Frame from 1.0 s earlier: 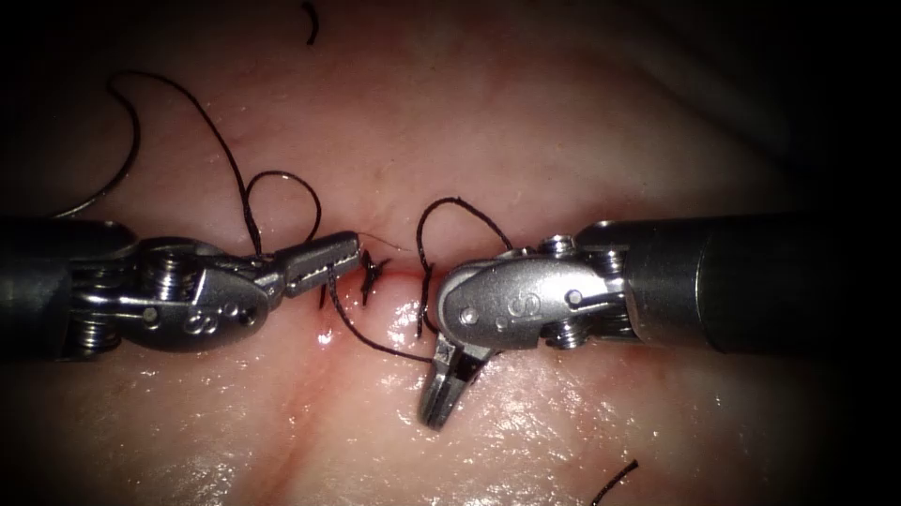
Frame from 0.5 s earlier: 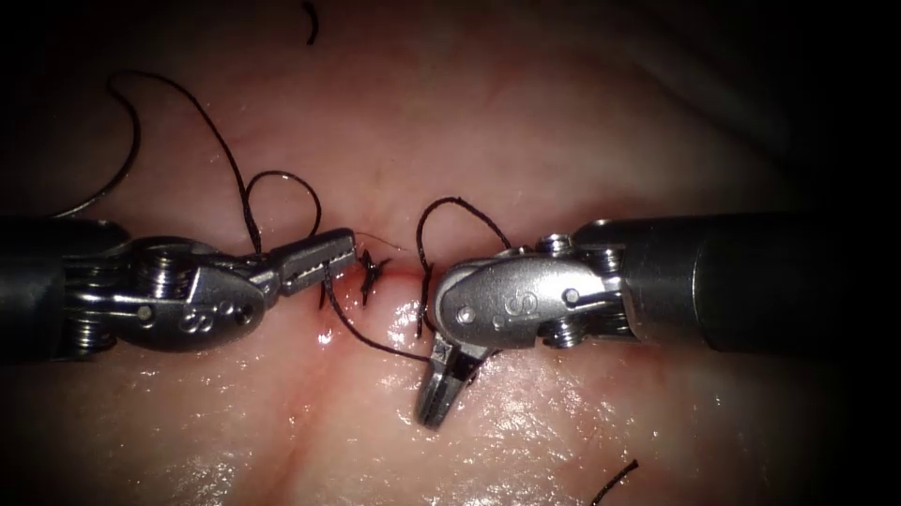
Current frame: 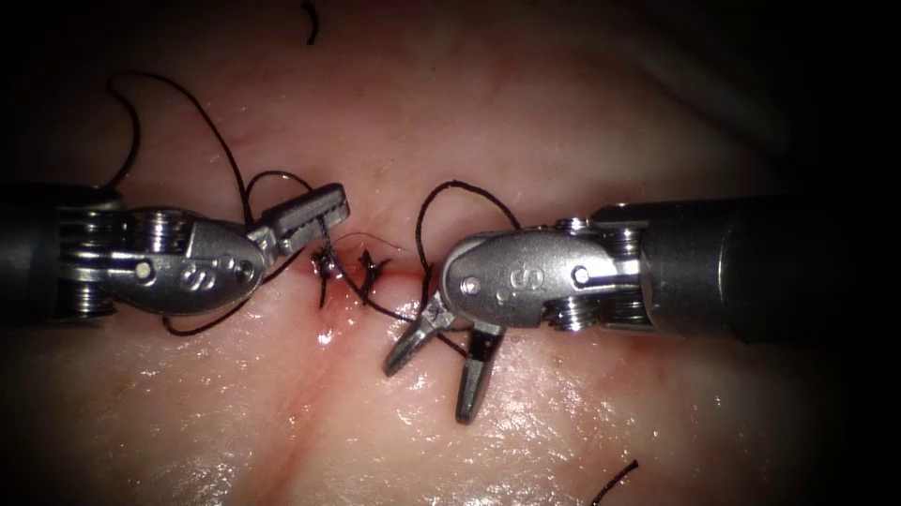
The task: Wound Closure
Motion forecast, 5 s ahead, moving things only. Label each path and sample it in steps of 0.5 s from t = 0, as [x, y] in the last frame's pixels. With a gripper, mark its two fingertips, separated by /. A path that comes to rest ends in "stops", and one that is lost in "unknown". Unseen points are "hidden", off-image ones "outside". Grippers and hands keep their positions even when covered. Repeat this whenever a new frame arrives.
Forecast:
black suture thread: [307, 246] [300, 238] [298, 228] [296, 231] [298, 245] [310, 256] [316, 252] [319, 244] [322, 236] [320, 239] [317, 246]
left gripper: [341, 190]/[348, 211] [318, 132]/[328, 152] [273, 93]/[284, 112] [253, 107]/[265, 125] [263, 160]/[275, 180] [290, 211]/[301, 229] [334, 216]/[345, 233] [364, 201]/[375, 219] [397, 177]/[405, 193] [395, 164]/[405, 181] [391, 160]/[401, 180]
right gripper: [389, 371]/[463, 422] [408, 336]/[479, 395] [436, 309]/[496, 385] [421, 298]/[425, 312] [355, 242]/[358, 254] [353, 191]/[353, 205] [349, 147]/[347, 161] [355, 136]/[355, 151] [373, 156]/[377, 172] [386, 220]/[395, 234] [387, 315]/[400, 327]

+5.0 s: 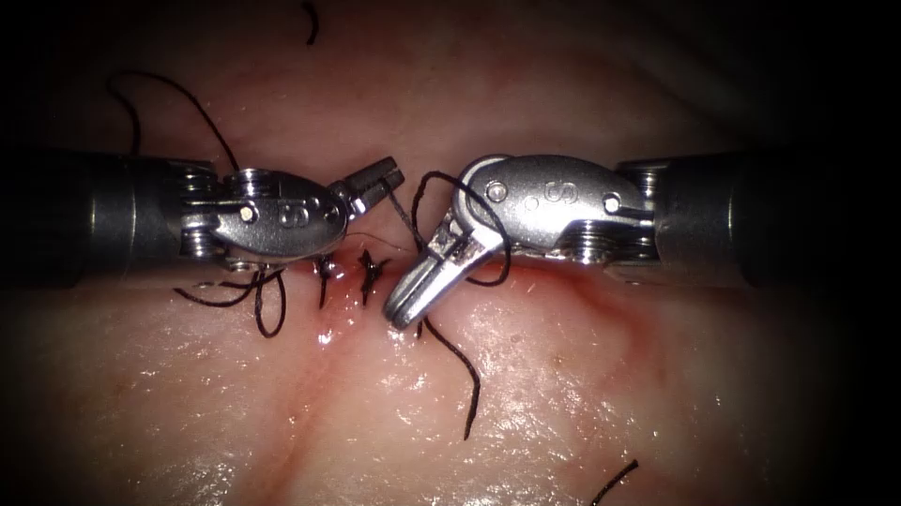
black suture thread: [317, 246] [315, 253] [318, 260] [321, 264] [321, 267] [307, 267] [290, 279] [279, 289] [273, 293] [268, 294] [264, 295]
left gripper: [391, 160]/[401, 180] [379, 171]/[389, 191] [366, 190]/[376, 209] [370, 200]/[380, 219] [366, 209]/[374, 229] [324, 283]/[333, 303] [297, 390]/[306, 411] outside outside outside outside
right gripper: [387, 315]/[400, 327] [398, 401]/[414, 410] [386, 389]/[469, 436] [415, 415]/[497, 454] [456, 440]/[472, 447] [444, 397]/[459, 404] [429, 352]/[443, 360] [430, 302]/[445, 310] [436, 256]/[450, 264] [430, 223]/[443, 233] [425, 191]/[435, 202]

